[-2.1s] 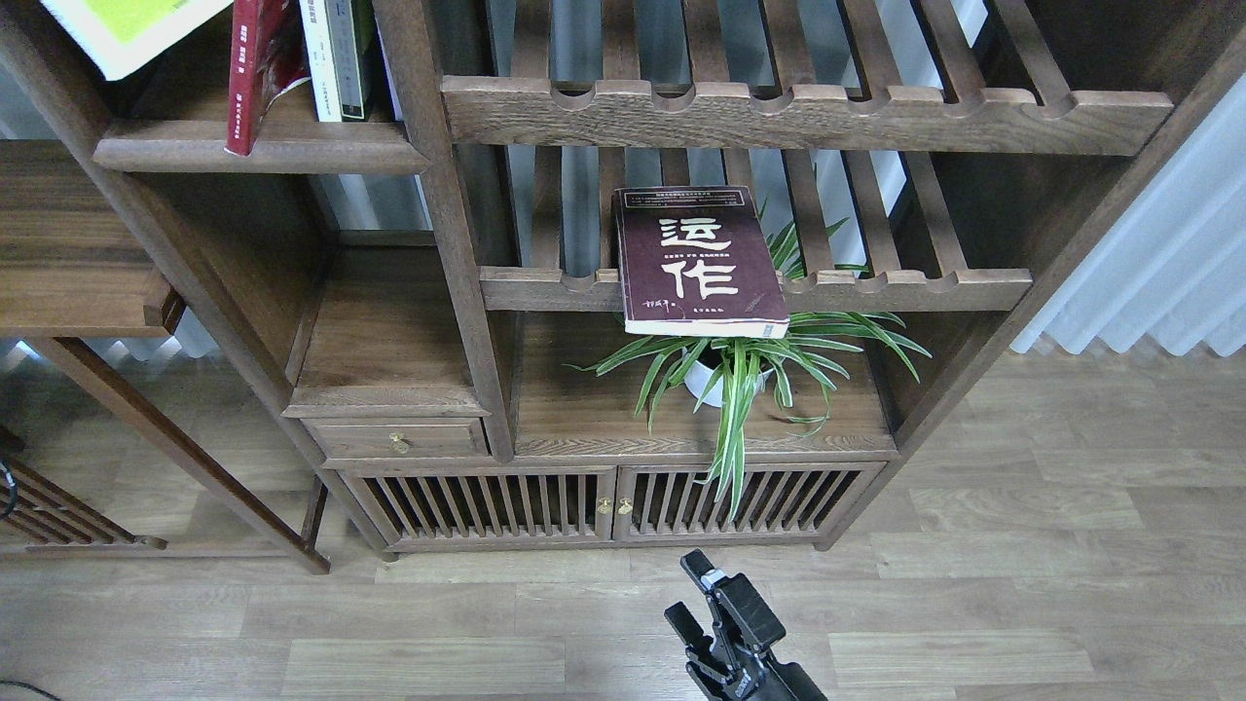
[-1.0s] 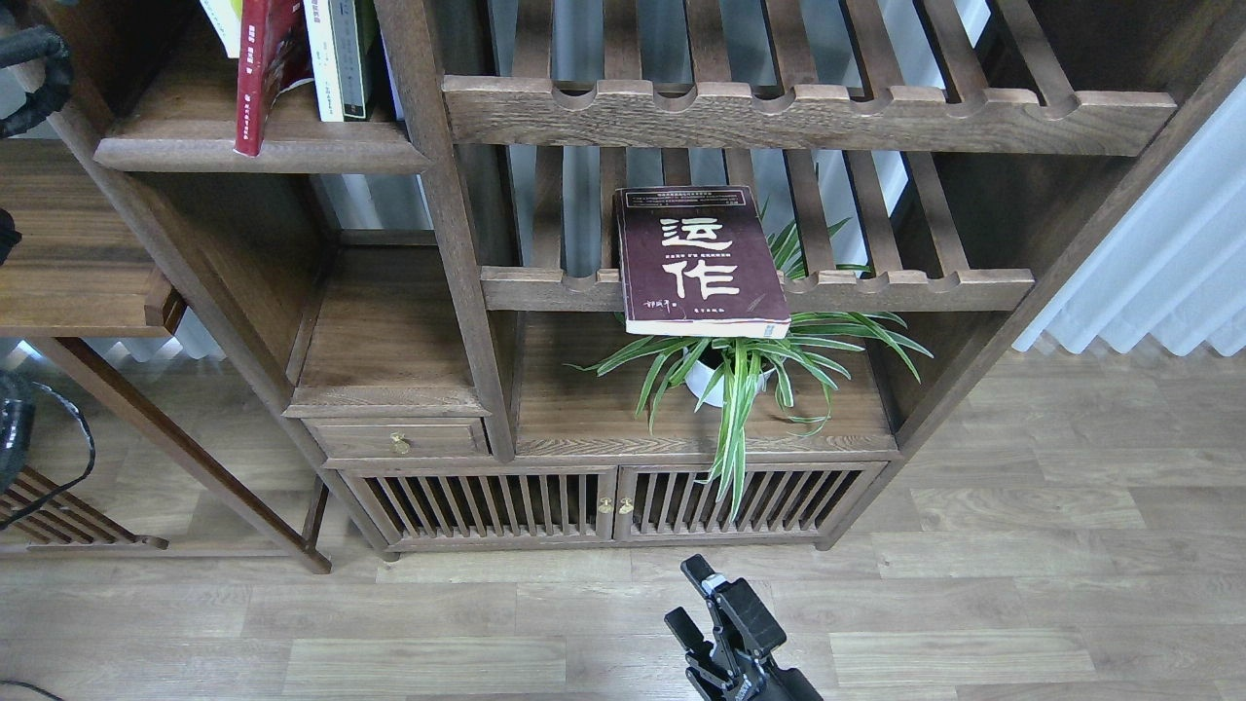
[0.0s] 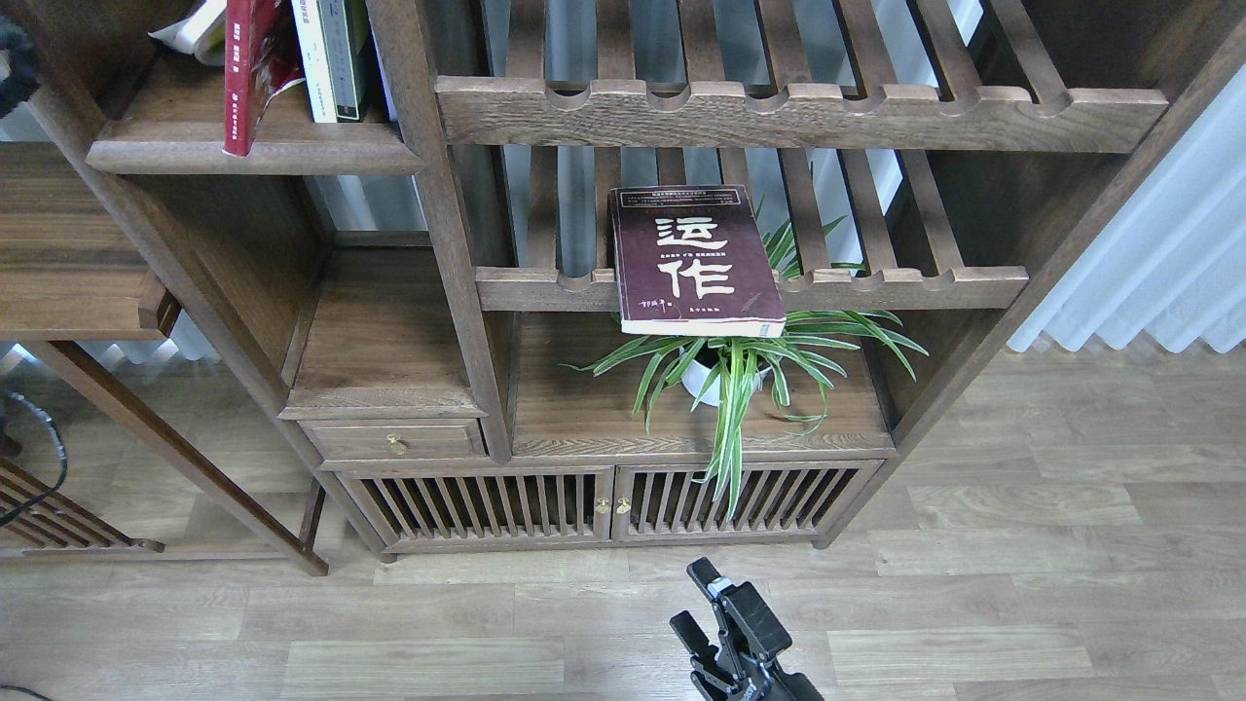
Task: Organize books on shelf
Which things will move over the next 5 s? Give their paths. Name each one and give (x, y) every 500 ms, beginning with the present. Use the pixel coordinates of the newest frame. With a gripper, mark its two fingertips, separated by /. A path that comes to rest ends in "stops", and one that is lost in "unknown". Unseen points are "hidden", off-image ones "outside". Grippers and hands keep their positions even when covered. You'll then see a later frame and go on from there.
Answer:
maroon book with large white characters: (699, 259) (699, 259) (699, 259) (699, 259) (699, 259) (699, 259) (699, 259) (698, 258) (696, 256) (666, 277) (600, 393)
robot's left gripper: outside outside outside outside/(111, 124) (239, 258)/(324, 318) (221, 391)/(307, 428) (210, 423)/(296, 458) (193, 429)/(281, 461) (187, 430)/(276, 461) (179, 428)/(270, 458) (251, 424)/(338, 443)
robot's right gripper: (718, 574)/(648, 612) (715, 575)/(645, 613) (713, 573)/(643, 611) (698, 563)/(627, 601) (690, 533)/(619, 573) (694, 424)/(623, 462) (705, 323)/(635, 360) (731, 312)/(665, 342) (716, 287)/(713, 289) (687, 303)/(684, 305) (618, 432)/(615, 434)

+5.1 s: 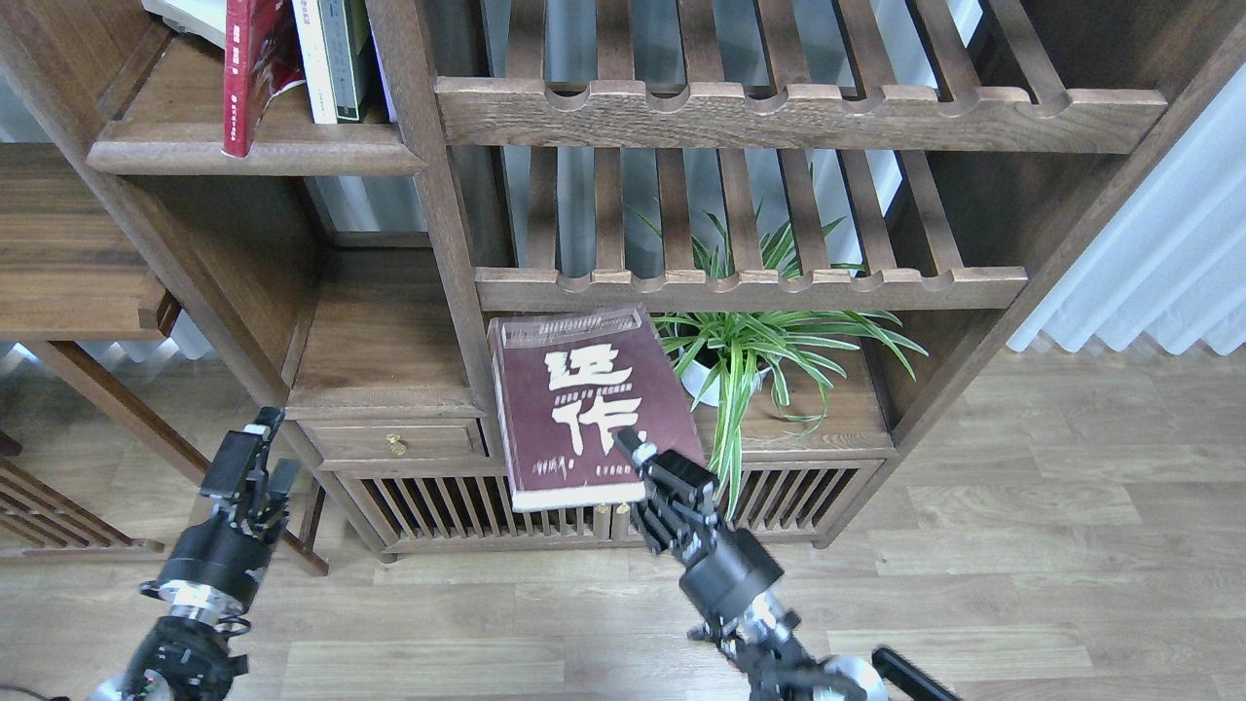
maroon book with large white characters: (592, 407) (555, 482) (541, 529) (515, 560) (447, 591) (254, 418) (47, 224) (44, 29) (113, 9) (164, 2) hidden
robot's left gripper: (259, 423)/(345, 441) (379, 462)/(457, 480) (477, 509)/(530, 529) (484, 517)/(486, 518) (408, 528)/(409, 528) (198, 440)/(200, 441) outside outside outside outside outside
robot's right gripper: (613, 451)/(610, 453) (579, 508)/(576, 511) (543, 584)/(540, 587) (533, 617)/(530, 621) (593, 584)/(532, 653) (621, 571)/(562, 634) (620, 578)/(562, 642) stops

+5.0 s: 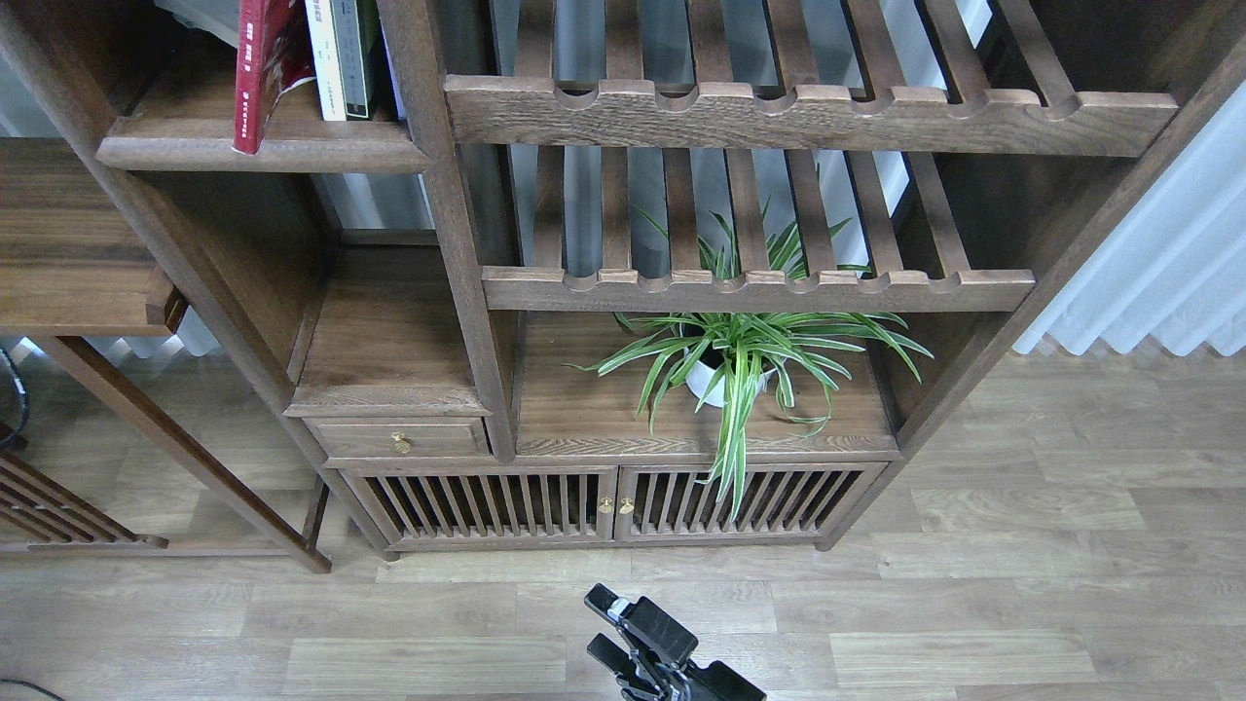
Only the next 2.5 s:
maroon book with large white characters: hidden hidden (228, 6) (183, 23) (167, 45) (150, 45)
white and green book: (204, 14) (222, 18) (230, 23) (207, 39) stops
robot's left gripper: outside outside outside outside outside (78, 119)/(204, 187)
robot's right gripper: (620, 587)/(561, 651) (619, 586)/(560, 651) (621, 595)/(562, 658) (625, 593)/(565, 656) (643, 565)/(581, 621) (664, 509)/(598, 557)

